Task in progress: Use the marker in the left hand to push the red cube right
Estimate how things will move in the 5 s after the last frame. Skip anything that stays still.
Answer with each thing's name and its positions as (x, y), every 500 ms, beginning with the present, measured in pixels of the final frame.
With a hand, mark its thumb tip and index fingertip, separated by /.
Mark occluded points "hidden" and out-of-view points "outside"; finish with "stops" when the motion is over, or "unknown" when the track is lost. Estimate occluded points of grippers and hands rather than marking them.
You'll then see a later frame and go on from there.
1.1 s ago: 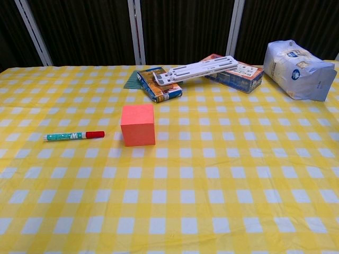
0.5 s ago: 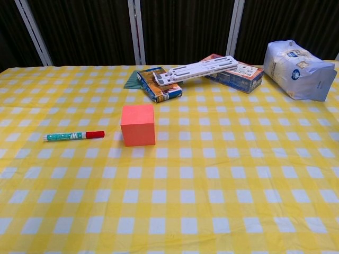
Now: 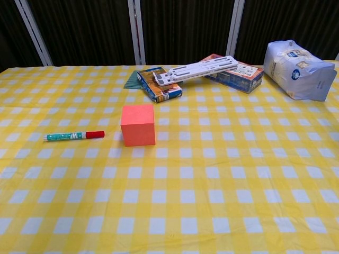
green marker with red cap: (74, 136) (74, 136) (74, 136) (74, 136) (75, 136) (74, 130) (92, 129) (123, 133) (135, 132) (142, 133) (168, 140)
red cube: (138, 125) (138, 125) (138, 125) (138, 125) (138, 125) (138, 125) (150, 127) (168, 131) (180, 134) (189, 137) (214, 144)
left robot hand: outside outside (44, 128)/(49, 113) (62, 140)/(66, 127) (66, 141)/(68, 132) (65, 135)/(67, 127) (82, 134)/(85, 126) (113, 137)/(116, 129) (122, 136)/(126, 128) (130, 137)/(133, 129) (154, 145)/(158, 136)

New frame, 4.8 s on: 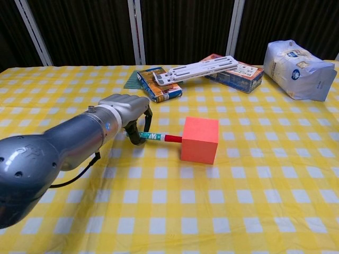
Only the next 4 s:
green marker with red cap: (155, 137) (188, 146) (182, 141) (196, 145) (216, 153) (197, 141) (124, 124) (82, 122) (73, 134)
red cube: (200, 140) (236, 150) (237, 151) (247, 153) (270, 159) stops
left robot hand: (142, 141)/(146, 133) (172, 150)/(176, 141) (167, 146)/(172, 137) (180, 149)/(185, 140) (198, 157)/(203, 147) (181, 146)/(185, 137) (111, 129)/(114, 120) (70, 126)/(73, 118) (56, 134)/(62, 121)

